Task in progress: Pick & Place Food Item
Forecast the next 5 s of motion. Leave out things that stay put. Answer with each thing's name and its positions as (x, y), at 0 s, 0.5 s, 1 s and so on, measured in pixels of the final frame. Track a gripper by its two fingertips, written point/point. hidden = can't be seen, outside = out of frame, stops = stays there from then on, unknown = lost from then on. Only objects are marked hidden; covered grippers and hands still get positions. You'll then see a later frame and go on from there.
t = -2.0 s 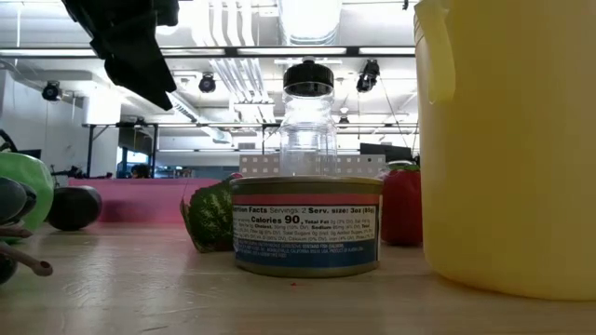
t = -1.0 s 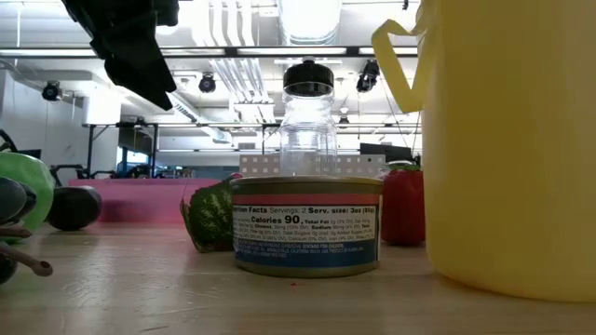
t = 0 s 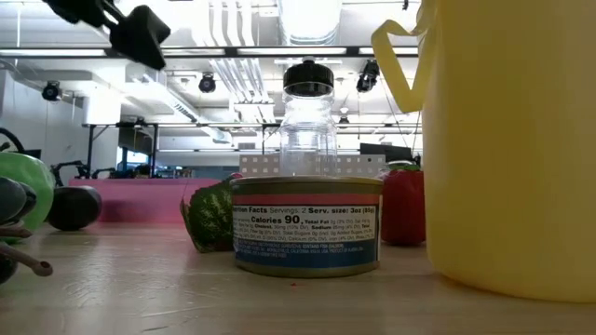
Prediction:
yellow plastic bottle: (523, 130) (519, 70) (466, 27) (394, 15) (394, 47) (413, 81) (411, 110) (409, 139) (407, 167) (411, 170) (416, 172)
robot's right gripper: outside outside outside outside outside (414, 38)/(418, 40) (406, 86)/(410, 87) (405, 108)/(409, 108) (400, 123)/(404, 123) (408, 131)/(412, 131) (407, 131)/(418, 132)

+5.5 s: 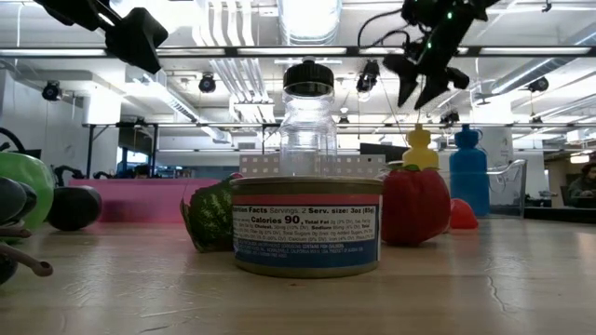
robot's left gripper: (156, 71)/(97, 29) (158, 71)/(100, 31) (160, 72)/(105, 31) (161, 69)/(107, 28) (162, 68)/(107, 28) (170, 52)/(114, 8) (175, 38)/outside stops
robot's right gripper: (397, 105)/(412, 108) (374, 56)/(385, 65) outside/(384, 11) (404, 6)/(401, 23) (447, 91)/(440, 98) (481, 150)/(478, 152) (465, 146)/(464, 148) (462, 153)/(461, 153) (462, 189)/(462, 186) (465, 202)/(464, 197) (456, 212)/(456, 208)

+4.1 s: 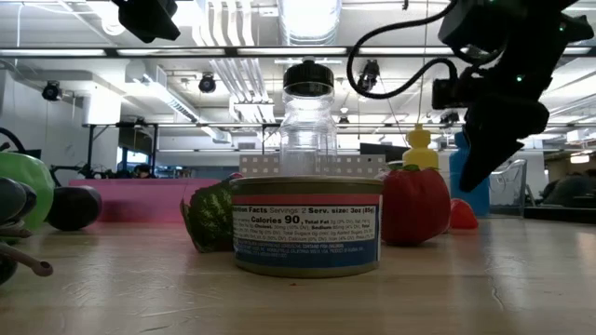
red toy strawberry: (460, 214) (460, 214) (460, 214) (460, 214) (458, 215) (460, 212) (442, 167) (409, 130) (375, 98) (353, 114) (348, 129)
robot's right gripper: (464, 193)/(463, 190) (464, 203)/(464, 198) (454, 214)/(454, 209) (458, 224)/(457, 217) (451, 234)/(451, 227) (450, 229)/(450, 222) (437, 185)/(436, 179) (375, 105)/(380, 104) (356, 95)/(368, 96) (342, 123)/(354, 123) (337, 137)/(349, 137)

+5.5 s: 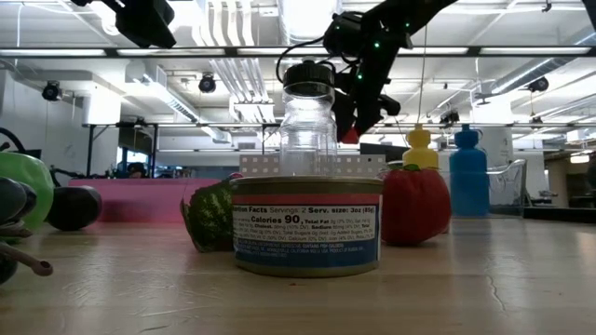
robot's left gripper: (171, 46)/outside (171, 46)/outside (171, 46)/outside (170, 47)/outside (171, 47)/outside (171, 47)/outside (172, 48)/outside (175, 43)/outside (178, 44)/outside (198, 56)/(165, 17) (204, 70)/(179, 38)
robot's right gripper: (339, 143)/(351, 143) (337, 144)/(353, 143) (336, 135)/(355, 135) (337, 66)/(354, 73) (334, 40)/(346, 52) (344, 1)/(352, 18) outside (368, 15)/(372, 30) (372, 56)/(376, 66) (374, 72)/(380, 82) (380, 101)/(388, 109)

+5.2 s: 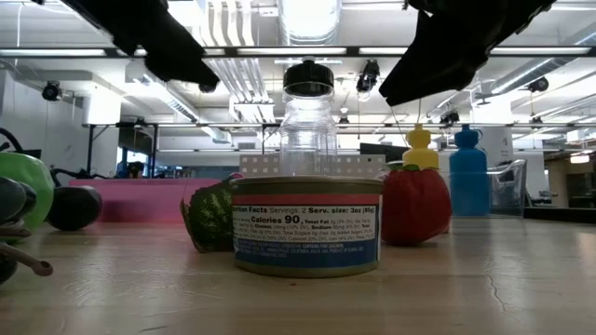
clear bottle with black cap: (308, 147) (308, 147) (308, 147) (311, 147) (320, 148) (334, 148) (352, 149) (363, 150) stops
robot's left gripper: (219, 85)/(204, 60) (238, 132)/(236, 125) (251, 138)/(251, 135) (274, 161)/(284, 161) (296, 165)/(310, 164) (308, 164)/(325, 161) (325, 171)/(345, 169) (339, 174)/(360, 175) (342, 170)/(362, 171) (325, 167)/(342, 169) (280, 122)/(288, 117)
robot's right gripper: (379, 98)/(386, 106) (383, 109)/(393, 121) (379, 134)/(391, 143) (378, 131)/(391, 141) (378, 131)/(390, 141) (378, 130)/(390, 139) (380, 128)/(391, 137) (383, 106)/(394, 119) (384, 99)/(394, 114) stops

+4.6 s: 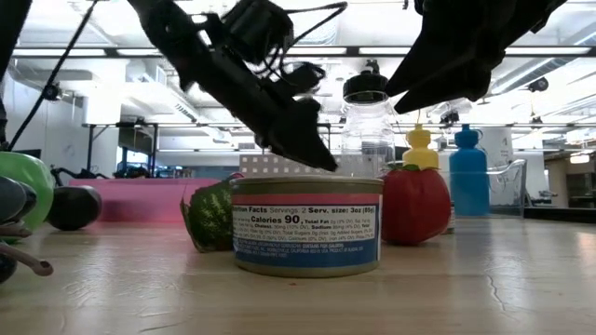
robot's left gripper: (316, 161)/(331, 163) (270, 115)/(275, 109) (224, 105)/(222, 97) (215, 98)/(210, 89) (215, 99)/(210, 90) (213, 102)/(208, 93) stops
robot's right gripper: (385, 98)/(395, 113) (384, 97)/(395, 113) (383, 84)/(393, 101) (385, 31)/(395, 47) (368, 41)/(381, 53) (359, 56)/(374, 66) (354, 70)/(368, 77) (352, 78)/(364, 82) stops

